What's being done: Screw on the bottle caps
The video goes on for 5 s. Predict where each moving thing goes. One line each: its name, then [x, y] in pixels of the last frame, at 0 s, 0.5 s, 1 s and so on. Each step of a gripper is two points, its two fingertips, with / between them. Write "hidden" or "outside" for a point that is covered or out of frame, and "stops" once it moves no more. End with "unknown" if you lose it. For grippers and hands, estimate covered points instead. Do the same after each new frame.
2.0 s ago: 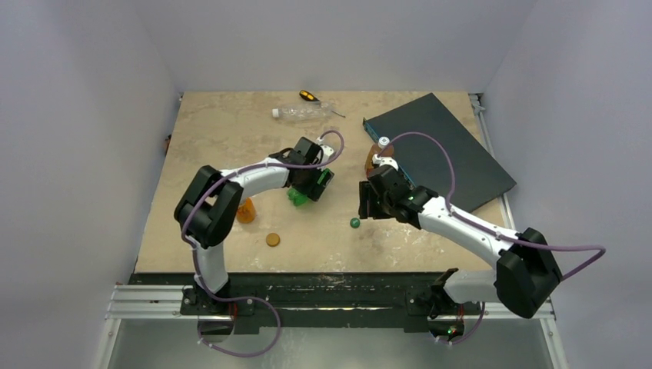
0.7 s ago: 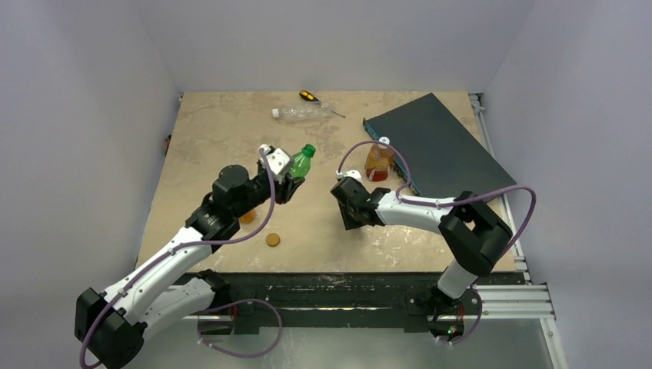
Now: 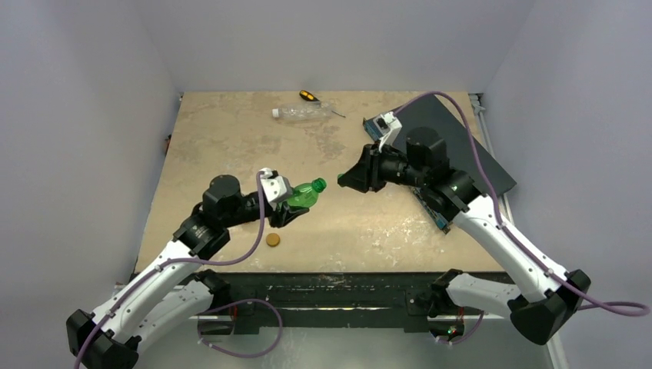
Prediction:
green plastic bottle: [302, 196] [303, 204] [305, 206] [308, 208] [320, 210] [322, 209] [320, 206] [318, 204] [321, 203] [325, 202] [329, 201]
green bottle cap: [340, 179] [333, 188] [329, 194] [329, 196] [338, 199] [339, 197] [337, 194] [335, 190] [337, 189] [340, 187] [343, 186]
robot's left gripper: [303, 194]/[308, 208] [306, 202]/[310, 217] [309, 204]/[312, 218] [313, 208]/[315, 222] [325, 208]/[329, 221] [322, 201]/[329, 213] [313, 199]/[322, 209] [314, 195]/[323, 205] [320, 195]/[329, 205] [325, 192]/[335, 202] [332, 193]/[341, 204]
robot's right gripper: [340, 178]/[346, 176] [332, 188]/[335, 185] [326, 194]/[330, 190] [327, 198]/[331, 194] [336, 197]/[342, 194] [333, 193]/[341, 192] [327, 192]/[336, 194] [328, 188]/[337, 191] [331, 188]/[341, 191] [329, 191]/[346, 196] [330, 182]/[360, 189]

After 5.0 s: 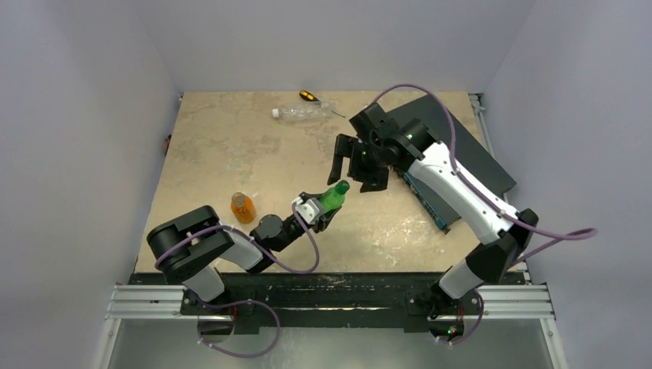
green plastic bottle: [329, 201] [330, 207] [332, 218] [332, 227] [332, 227] [332, 227] [329, 229] [325, 228] stops
green bottle cap: [343, 186] [344, 192] [344, 201] [344, 211] hidden hidden hidden hidden hidden hidden hidden
robot's left gripper: [332, 193]/[341, 204] [337, 202]/[343, 213] [342, 218]/[344, 231] [342, 224]/[343, 237] [342, 225]/[343, 237] [342, 225]/[343, 237] [341, 226]/[341, 239] [335, 223]/[337, 237] [327, 213]/[333, 226] [335, 221]/[338, 234] [334, 223]/[336, 236]
robot's right gripper: [331, 181]/[361, 188] [347, 198]/[369, 184] [345, 206]/[357, 190] [342, 211]/[352, 195] [339, 213]/[347, 200] [341, 210]/[347, 201] [340, 211]/[346, 204] [337, 213]/[343, 206] [333, 207]/[339, 201] [338, 212]/[344, 205] [334, 215]/[340, 208]

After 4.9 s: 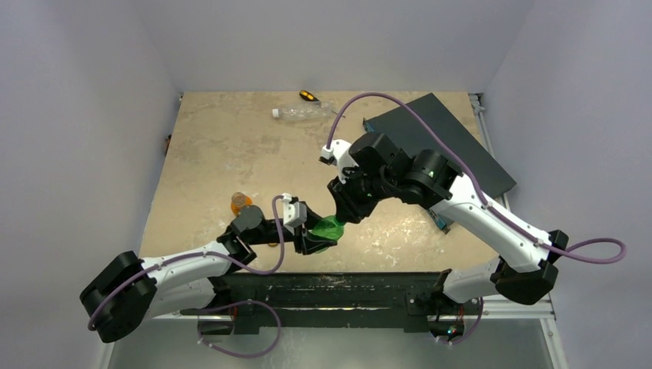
green plastic bottle: [325, 231] [317, 210] [309, 195] [303, 186] [305, 182] [313, 187] [321, 207] [323, 223] stops
green bottle cap: hidden hidden hidden [309, 170] [311, 164] [314, 158] hidden [329, 203] hidden hidden hidden
robot's left gripper: [336, 226]/[337, 240] [326, 204]/[332, 217] [305, 185]/[316, 194] [299, 179]/[311, 186] [302, 170]/[315, 176] [313, 173]/[324, 181] [334, 201]/[338, 214] [333, 219]/[334, 233] stops
robot's right gripper: [337, 218]/[343, 211] [325, 198]/[332, 193] [310, 174]/[319, 173] [304, 166]/[313, 167] [293, 172]/[314, 175] [304, 172]/[336, 172] [325, 196]/[345, 177] [331, 212]/[344, 195] [324, 211]/[334, 196] stops

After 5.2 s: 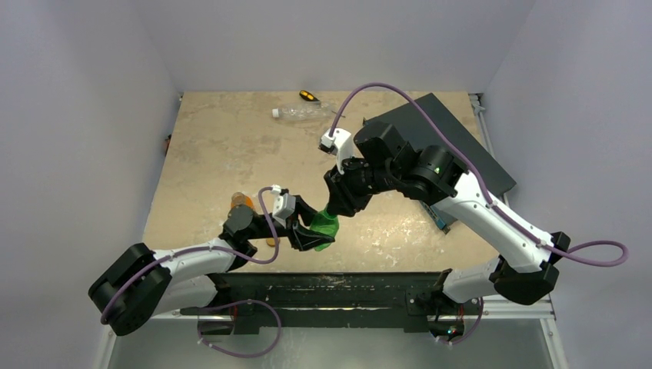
green plastic bottle: [323, 226] [324, 227] [326, 227] [323, 211] [320, 195] [318, 174] [316, 167] [320, 171] [324, 186] [327, 203] [328, 209]
green bottle cap: hidden hidden [331, 204] hidden hidden hidden hidden hidden hidden [333, 180] [333, 186]
robot's left gripper: [334, 223]/[335, 237] [335, 224]/[335, 238] [338, 225]/[337, 238] [338, 210]/[340, 222] [325, 187]/[334, 198] [317, 166]/[329, 173] [311, 163]/[324, 169] [317, 161]/[330, 167] [325, 168]/[335, 178] [338, 199]/[341, 213] [340, 210]/[340, 224]
robot's right gripper: [328, 209]/[334, 200] [330, 209]/[335, 201] [329, 206]/[334, 198] [330, 192]/[336, 185] [321, 171]/[330, 167] [318, 147]/[327, 147] [316, 143]/[326, 145] [302, 146]/[330, 150] [324, 160]/[357, 153] [328, 192]/[345, 171] [327, 195]/[338, 179]

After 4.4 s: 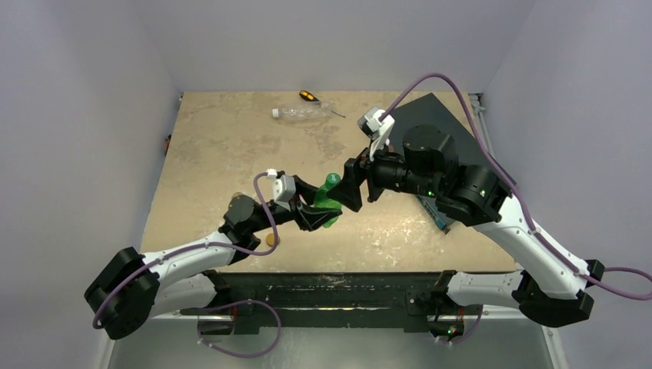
green plastic bottle: [327, 202] [328, 208] [328, 215] [332, 200] [336, 178] [336, 168] [332, 177] [330, 200] [328, 219] stops
green bottle cap: [333, 179] [333, 185] [332, 191] hidden hidden hidden hidden [335, 193] [334, 197] stops
robot's left gripper: [338, 196]/[341, 209] [340, 209]/[340, 224] [340, 211]/[341, 225] [343, 197]/[346, 210] [338, 168]/[348, 178] [332, 162]/[345, 169] [337, 162]/[349, 171] [341, 197]/[344, 210] [341, 219]/[339, 234] stops
robot's right gripper: [328, 190]/[346, 170] [328, 195]/[339, 178] [329, 192]/[335, 183] [334, 179]/[340, 173] [336, 149]/[345, 148] [335, 141]/[347, 142] [324, 146]/[360, 145] [340, 178]/[361, 161] [336, 202]/[348, 183] [331, 206]/[340, 189] [329, 205]/[337, 190]

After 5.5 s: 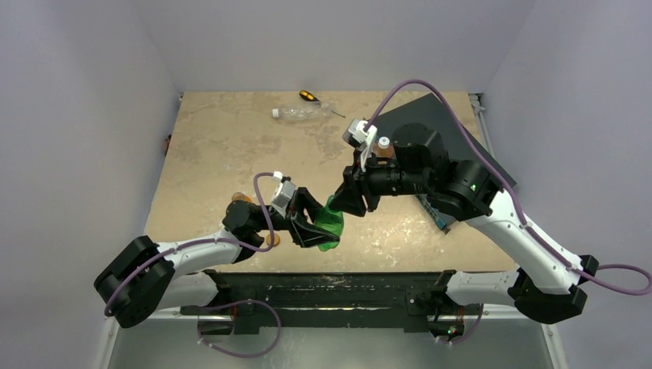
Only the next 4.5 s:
green plastic bottle: [329, 224] [331, 221] [334, 195] [337, 179] [339, 179] [339, 193] [335, 209] [332, 213] stops
green bottle cap: [333, 201] [335, 197] hidden hidden hidden [341, 179] [341, 183] [338, 187] stops
robot's left gripper: [342, 222]/[340, 236] [343, 222]/[340, 236] [344, 189]/[348, 202] [333, 164]/[345, 172] [339, 151]/[349, 161] [352, 195]/[354, 207] [348, 214]/[344, 225] stops
robot's right gripper: [330, 204]/[335, 193] [330, 203]/[335, 194] [337, 172]/[346, 168] [334, 144]/[345, 145] [323, 144]/[357, 144] [342, 162]/[365, 148] [340, 188]/[351, 171] [335, 189]/[344, 175] [334, 187]/[343, 174] [332, 188]/[336, 182]

